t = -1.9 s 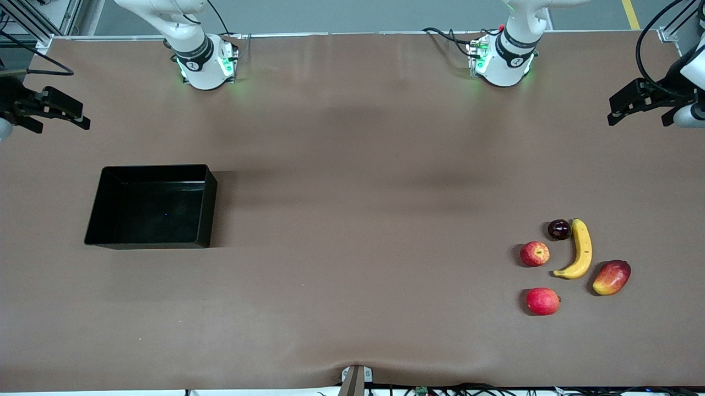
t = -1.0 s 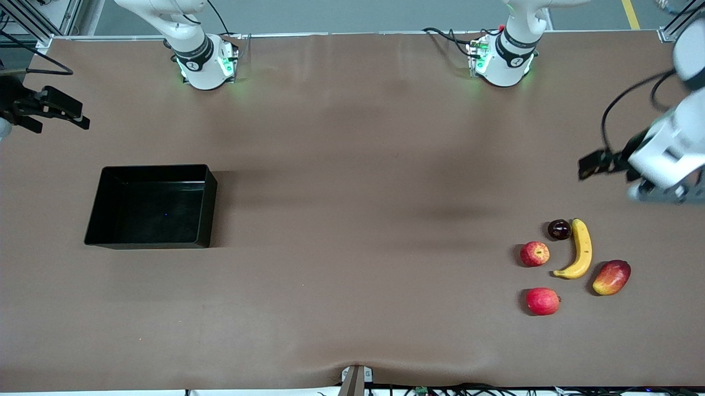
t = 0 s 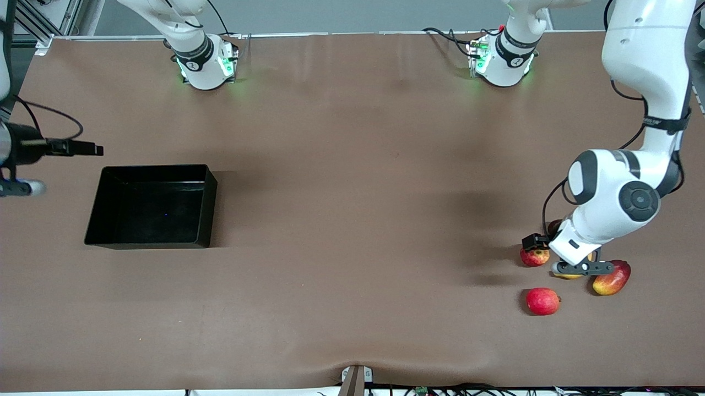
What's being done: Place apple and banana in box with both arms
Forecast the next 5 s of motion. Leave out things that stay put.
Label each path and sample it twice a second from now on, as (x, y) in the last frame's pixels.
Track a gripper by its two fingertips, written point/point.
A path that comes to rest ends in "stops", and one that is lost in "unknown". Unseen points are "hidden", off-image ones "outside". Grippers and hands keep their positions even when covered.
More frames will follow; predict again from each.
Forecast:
black box: (151, 207) (151, 207) (151, 207) (151, 207) (155, 200) (190, 196) (256, 204) (325, 211) (367, 211) (376, 210) (376, 210)
red-yellow apple: (534, 254) (534, 254) (535, 254) (541, 258) (540, 246) (523, 241) (513, 237) (504, 234) (491, 231) (469, 225) (441, 217)
robot's left gripper: (527, 250)/(559, 251) (525, 254)/(556, 254) (526, 255)/(546, 255) (531, 260)/(552, 260) (529, 247)/(553, 244) (512, 243)/(534, 239) (499, 238)/(522, 234) (491, 235)/(514, 231) (485, 234)/(508, 230) (462, 226)/(485, 223) (448, 222)/(471, 220)
robot's right gripper: (68, 151)/(102, 151) (92, 187)/(121, 188) (78, 202)/(106, 198) (97, 204)/(112, 202) (104, 203)/(106, 202) (136, 199)/(137, 198) (195, 205)/(197, 205) (271, 208)/(273, 208) (321, 203)/(323, 204) (312, 214)/(331, 214) (251, 221)/(286, 219)

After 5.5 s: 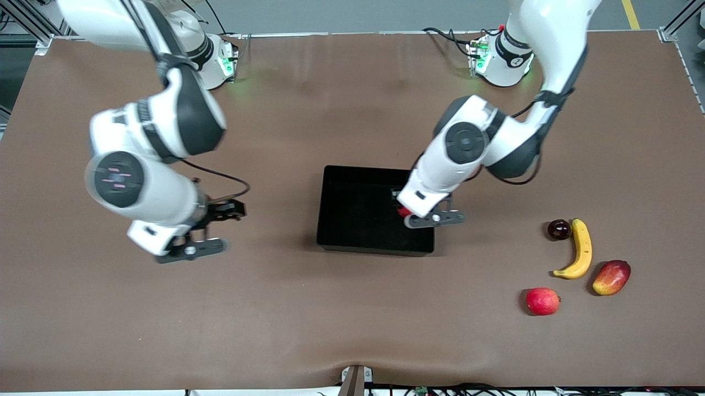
red-yellow apple: (410, 208) hidden hidden hidden hidden (403, 194) stops
robot's left gripper: (400, 206)/(422, 204) (392, 201)/(412, 200) (393, 196)/(413, 195) (399, 206)/(431, 203) (494, 226)/(532, 227) (546, 240)/(582, 246) (567, 252)/(601, 261) (578, 251)/(609, 265) (576, 248)/(599, 259) (579, 249)/(591, 254) (593, 254)/(605, 259)
robot's right gripper: (198, 224)/(236, 217) (131, 199)/(172, 193) (64, 171)/(108, 167) (32, 154)/(76, 146) outside/(44, 156) outside/(34, 138) outside/(38, 131) outside/(48, 130) (1, 142)/(51, 130) (10, 140)/(60, 131) (10, 139)/(60, 130)

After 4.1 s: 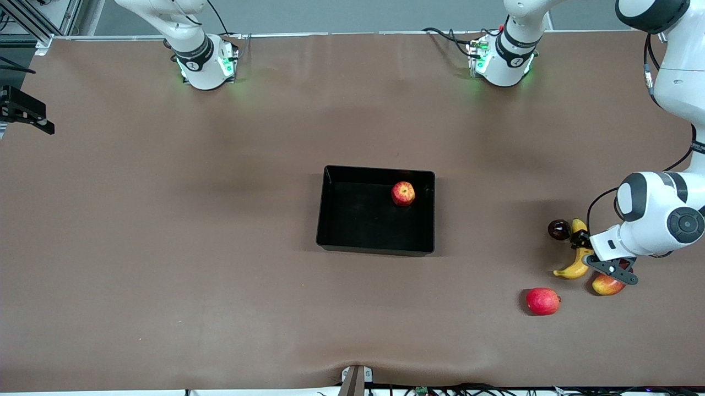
yellow banana: (577, 250) (581, 250) (585, 250) (527, 239) (435, 221) (362, 205) (355, 203) (357, 206) stops
robot's left gripper: (575, 247)/(597, 257) (581, 250)/(592, 255) (595, 252)/(608, 258) (537, 242)/(550, 246) (416, 207)/(429, 208) (359, 203)/(371, 203) (354, 201)/(364, 200) (358, 206)/(369, 206) (376, 231)/(407, 228) (463, 234)/(504, 226) (517, 219)/(562, 208)

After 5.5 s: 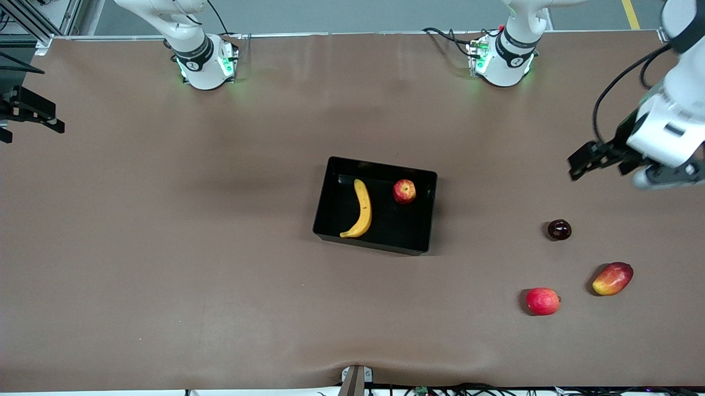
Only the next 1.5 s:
robot's left gripper: (572, 178)/(617, 172) (586, 148)/(632, 147) (571, 145)/(618, 145) (578, 142)/(625, 140)

